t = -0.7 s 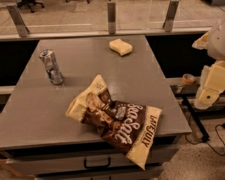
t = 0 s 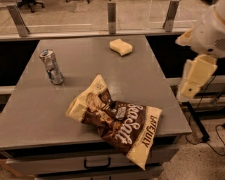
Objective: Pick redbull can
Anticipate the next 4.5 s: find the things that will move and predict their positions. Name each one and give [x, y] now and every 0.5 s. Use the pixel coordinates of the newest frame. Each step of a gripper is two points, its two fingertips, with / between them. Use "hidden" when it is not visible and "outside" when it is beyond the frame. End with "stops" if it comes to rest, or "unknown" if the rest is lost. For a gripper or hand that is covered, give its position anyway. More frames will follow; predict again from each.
silver and blue Red Bull can: [51, 67] [51, 67] [51, 67] [51, 67] [51, 67] [51, 67] [51, 67] [50, 65] [48, 60] [46, 57]
robot gripper: [181, 98]/[176, 41] [141, 92]/[143, 39] [100, 85]/[110, 36] [90, 77]/[105, 29] [79, 72]/[97, 31] [62, 72]/[80, 38] [51, 73]/[67, 44] [45, 72]/[56, 47] [39, 65]/[47, 48] [35, 60]/[41, 49]

